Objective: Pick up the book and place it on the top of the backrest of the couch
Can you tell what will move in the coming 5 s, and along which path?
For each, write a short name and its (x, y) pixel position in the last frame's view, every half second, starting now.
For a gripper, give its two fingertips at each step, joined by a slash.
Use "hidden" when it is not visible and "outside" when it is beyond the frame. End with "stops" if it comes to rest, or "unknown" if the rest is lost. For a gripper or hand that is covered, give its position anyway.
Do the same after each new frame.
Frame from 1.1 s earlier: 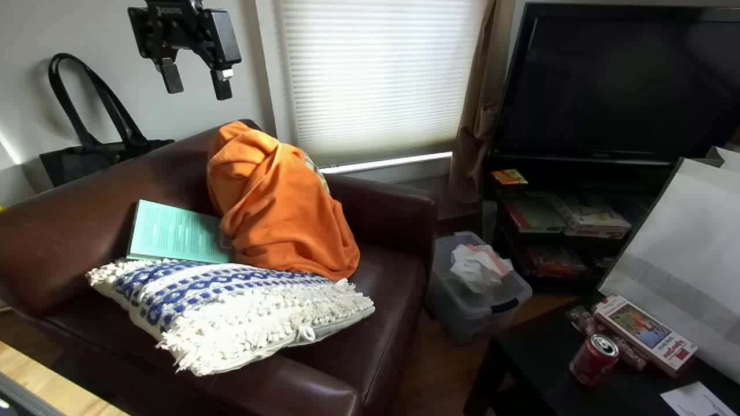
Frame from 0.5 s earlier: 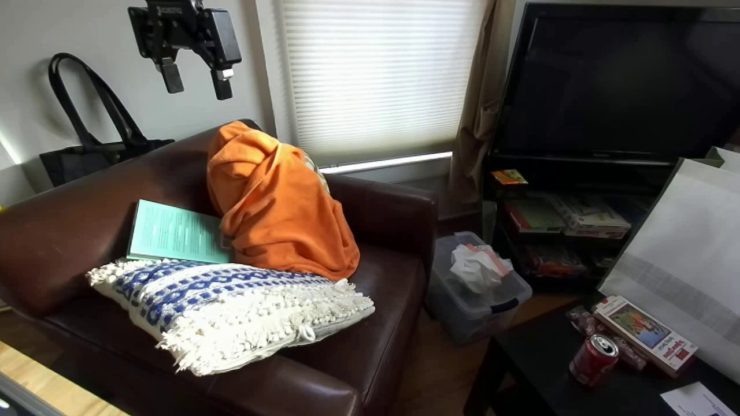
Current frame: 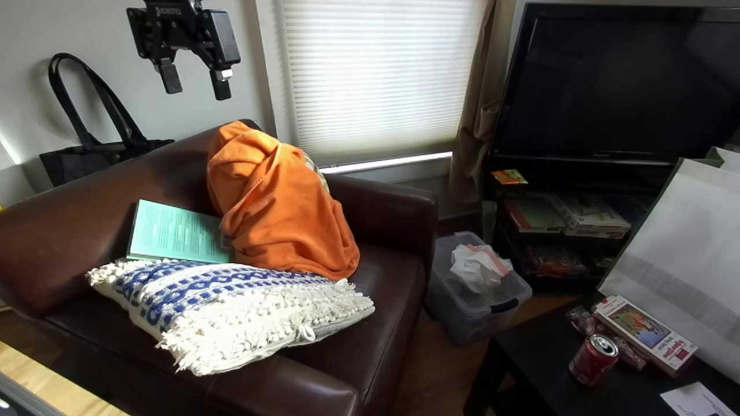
mint green book: (183, 235) (183, 235) (183, 235) (183, 235) (183, 235) (183, 235) (183, 235) (183, 235) (186, 233) (189, 229) (167, 209)
gripper: (224, 99)/(178, 95) (184, 126)/(134, 125) (157, 160)/(109, 166) (136, 192)/(88, 203) (138, 196)/(92, 205) (126, 210)/(88, 225) (143, 218)/(113, 238) (163, 219)/(139, 238) (171, 217)/(155, 230) (172, 215)/(166, 221) (149, 201)/(143, 207)

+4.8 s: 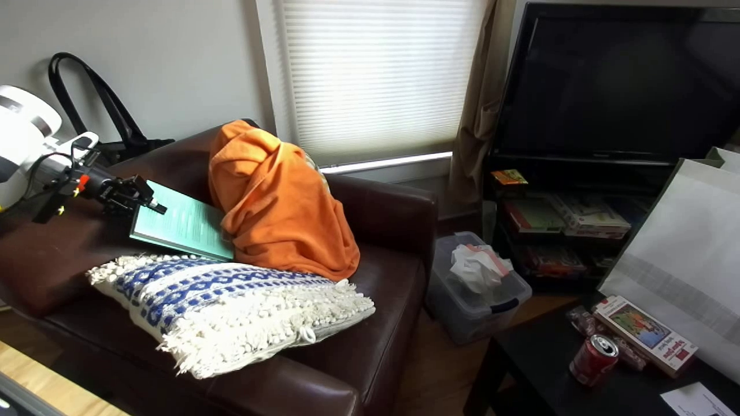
mint green book: (187, 224) (135, 187) (116, 157) (136, 161) (141, 144) (135, 134) (130, 138) (125, 143) (121, 149) (121, 158) (121, 161)
gripper: (166, 211)/(160, 216) (112, 170)/(106, 178) (67, 122)/(61, 132) (103, 142)/(100, 153) (102, 130)/(100, 140) (96, 122)/(98, 133) (93, 130)/(94, 140) (95, 132)/(95, 143) (87, 125)/(87, 155) (87, 140)/(79, 173) (59, 141)/(39, 172)

